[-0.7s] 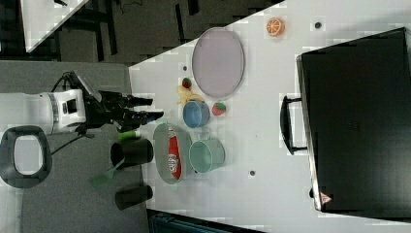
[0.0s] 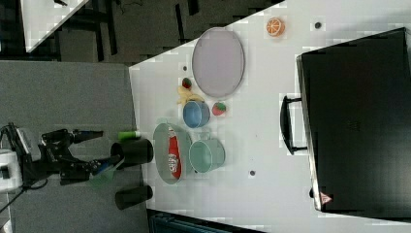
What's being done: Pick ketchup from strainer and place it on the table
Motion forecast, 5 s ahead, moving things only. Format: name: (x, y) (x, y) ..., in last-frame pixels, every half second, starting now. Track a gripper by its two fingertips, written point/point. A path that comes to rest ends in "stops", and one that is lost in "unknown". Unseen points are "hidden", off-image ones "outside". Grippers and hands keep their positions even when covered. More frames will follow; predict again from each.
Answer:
red ketchup bottle: (174, 154) (174, 154) (174, 154) (174, 154) (174, 154) (172, 154) (164, 154) (156, 154) (146, 152) (121, 143) (148, 116)
black robot gripper: (103, 134)/(120, 158) (118, 144)/(132, 161) (132, 155)/(144, 164) (147, 165)/(156, 167) (162, 164)/(169, 166) (173, 163)/(179, 164) (166, 163)/(172, 164) (159, 162)/(166, 164) (149, 161)/(157, 163) (123, 153)/(133, 155) (149, 129)/(160, 131)

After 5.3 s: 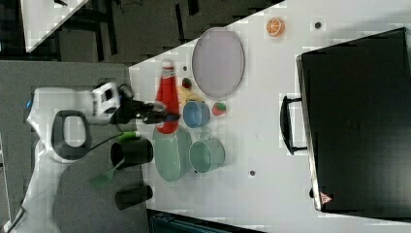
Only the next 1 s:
red ketchup bottle: (168, 100) (212, 90) (232, 111)
black robot gripper: (168, 113)/(179, 117) (215, 107)/(226, 110) (235, 124)/(244, 127)

